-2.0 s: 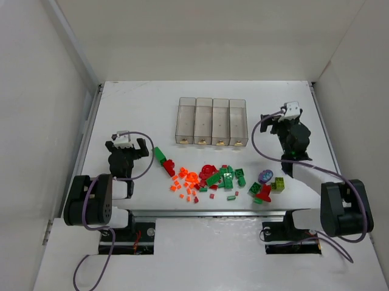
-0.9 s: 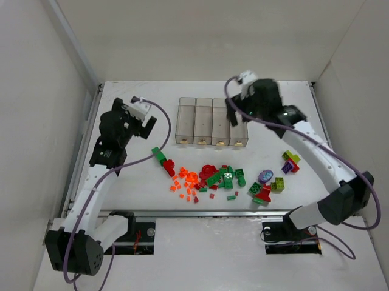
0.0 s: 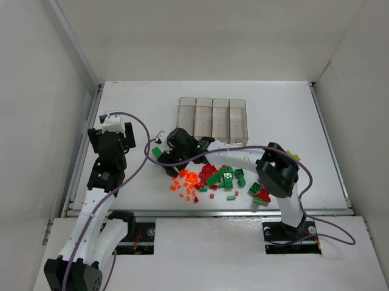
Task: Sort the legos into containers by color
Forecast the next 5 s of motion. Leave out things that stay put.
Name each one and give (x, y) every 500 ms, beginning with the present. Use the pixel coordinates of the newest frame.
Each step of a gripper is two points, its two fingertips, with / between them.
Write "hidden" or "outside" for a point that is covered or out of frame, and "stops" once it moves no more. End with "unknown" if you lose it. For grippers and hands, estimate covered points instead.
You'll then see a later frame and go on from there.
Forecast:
long red brick: (169, 169) (166, 168) (174, 154) (188, 133) (189, 133) (187, 133) (195, 120) (203, 107) (196, 107) (185, 109) (187, 120)
robot's left gripper: (101, 136)/(124, 132) (100, 136)/(123, 132) (108, 134)/(126, 132) (158, 125)/(171, 145) (181, 124)/(183, 145) (184, 130)/(185, 141) (182, 127)/(184, 134) (180, 121)/(184, 125) (175, 117)/(187, 127) (154, 115)/(168, 127) (157, 127)/(168, 141)
robot's right gripper: (168, 173)/(177, 161) (167, 175)/(174, 166) (169, 170)/(173, 165) (188, 136)/(191, 130) (190, 138)/(192, 132) (189, 140)/(191, 134) (195, 133)/(197, 127) (202, 110)/(206, 107) (194, 103)/(199, 101) (181, 113)/(185, 112) (180, 110)/(188, 108)

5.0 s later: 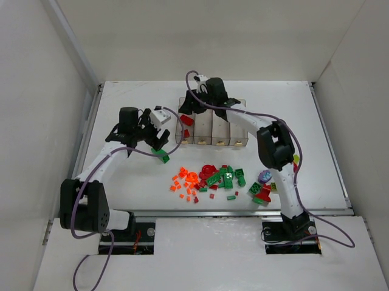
robot's left gripper: (156, 126)/(168, 140) (181, 148)/(179, 166) (181, 163)/(177, 174) (168, 155)/(169, 165) (166, 154)/(170, 164) (165, 152)/(170, 163) (163, 152)/(169, 163) (163, 151)/(169, 163) (163, 151)/(168, 162) (159, 146)/(167, 156) (154, 142)/(164, 153)
robot's right gripper: (179, 111)/(188, 109) (195, 109)/(203, 105) (203, 134)/(211, 130) (210, 147)/(219, 141) (209, 171)/(222, 160) (205, 183)/(217, 170) (203, 183)/(218, 171) (206, 181)/(217, 172) (208, 179)/(219, 171) (201, 134)/(214, 128) (195, 117)/(206, 112)

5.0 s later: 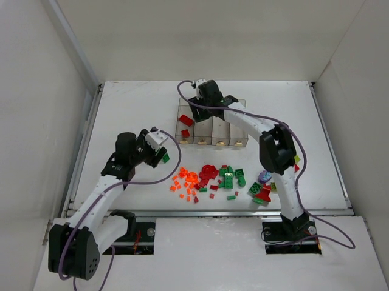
green brick: hidden hidden hidden hidden hidden (177, 131) (177, 131) (184, 120) (194, 100) (200, 110) (205, 121)
small green brick: (165, 159) (165, 159) (165, 159) hidden hidden (167, 129) hidden hidden (165, 143) (164, 138) (167, 132)
square green brick: hidden hidden hidden hidden hidden (172, 131) (174, 133) (172, 136) (167, 142) (166, 138) (169, 132)
robot's left gripper: (153, 142)/(163, 152) (153, 142)/(160, 153) (159, 140)/(153, 155) (164, 151)/(160, 159) (166, 156)/(163, 163) (174, 130)/(174, 137) (176, 132)/(177, 139) (176, 132)/(176, 138) (169, 138)/(171, 143) (167, 131)/(170, 136) (169, 126)/(172, 131)
robot's right gripper: (195, 117)/(206, 112) (194, 119)/(209, 111) (193, 127)/(205, 115) (194, 126)/(206, 114) (198, 128)/(210, 116) (190, 127)/(197, 111) (178, 139)/(183, 126) (178, 136)/(180, 130) (200, 105)/(204, 102) (199, 116)/(207, 114) (197, 112)/(208, 107)

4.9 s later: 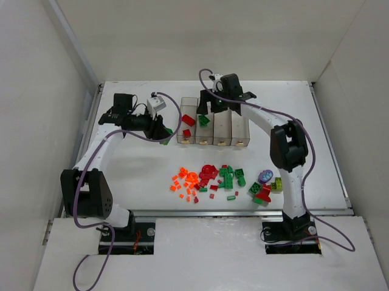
small green brick: (165, 136) (173, 117) (179, 104) (179, 99) (185, 103) (189, 93) (202, 111) (201, 135) stops
square green brick: (167, 137) (175, 118) (181, 105) (183, 99) (188, 103) (208, 117) (227, 105) (229, 103) (222, 100) (217, 104) (215, 111)
robot's left gripper: (168, 130)/(171, 135) (175, 110)/(177, 113) (179, 96)/(182, 99) (181, 96)/(184, 99) (186, 100)/(188, 103) (187, 90)/(190, 92) (202, 109)/(206, 113) (201, 108)/(208, 121) (209, 101)/(210, 121) (214, 113)/(213, 125) (210, 109)/(208, 125)
robot's right gripper: (197, 112)/(210, 109) (188, 116)/(193, 104) (182, 108)/(184, 96) (177, 111)/(176, 105) (182, 115)/(182, 111) (205, 122)/(207, 120) (224, 104)/(227, 104) (226, 102)/(229, 102) (221, 101)/(223, 99) (213, 110)/(215, 105) (210, 118)/(212, 112)

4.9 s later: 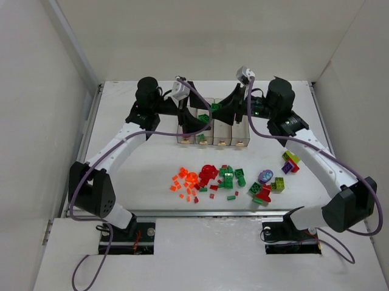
square green brick: (216, 108) (213, 117) (212, 121) (213, 120) (212, 118) (212, 116) (209, 115) (193, 100) (184, 98) (179, 99) (187, 106)
robot's left gripper: (213, 108)/(211, 126) (210, 111)/(207, 127) (212, 116)/(209, 128) (211, 118)/(210, 125) (212, 116)/(211, 122) (210, 112)/(209, 118) (207, 111)/(207, 117) (190, 93)/(192, 99) (175, 94)/(178, 99) (175, 96)/(178, 100) (176, 99)/(179, 103)
robot's right gripper: (210, 114)/(211, 108) (208, 127)/(209, 121) (207, 128)/(209, 121) (206, 128)/(208, 121) (204, 131)/(208, 117) (207, 125)/(210, 117) (206, 125)/(209, 118) (201, 133)/(204, 128) (205, 107)/(210, 105) (205, 107)/(211, 106) (204, 104)/(212, 102)

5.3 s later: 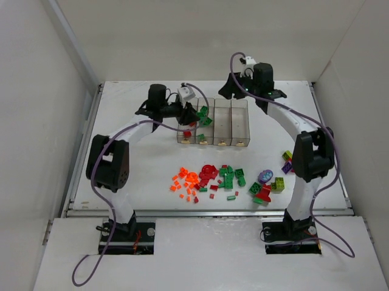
square green brick: (200, 116) (202, 127) stops
dark green square brick: (239, 173) (239, 173) (239, 173) (239, 173) (239, 173) (239, 173) (239, 173) hidden hidden (208, 128) (209, 129)
robot's left gripper: (197, 113)/(199, 117) (199, 115)/(205, 127) (192, 104)/(201, 123) (160, 123)/(178, 139) (155, 126)/(175, 141) (156, 129)/(175, 144) (157, 131)/(177, 146) (154, 131)/(174, 145) (148, 131)/(169, 143) (146, 130)/(167, 142) (150, 130)/(171, 141)
robot's right gripper: (218, 92)/(228, 90) (223, 100)/(233, 97) (235, 109)/(248, 107) (231, 157)/(245, 155) (231, 170)/(242, 169) (234, 173)/(242, 173) (234, 172)/(241, 172) (226, 143)/(233, 142) (199, 120)/(205, 119) (198, 120)/(210, 118) (230, 159)/(244, 159)

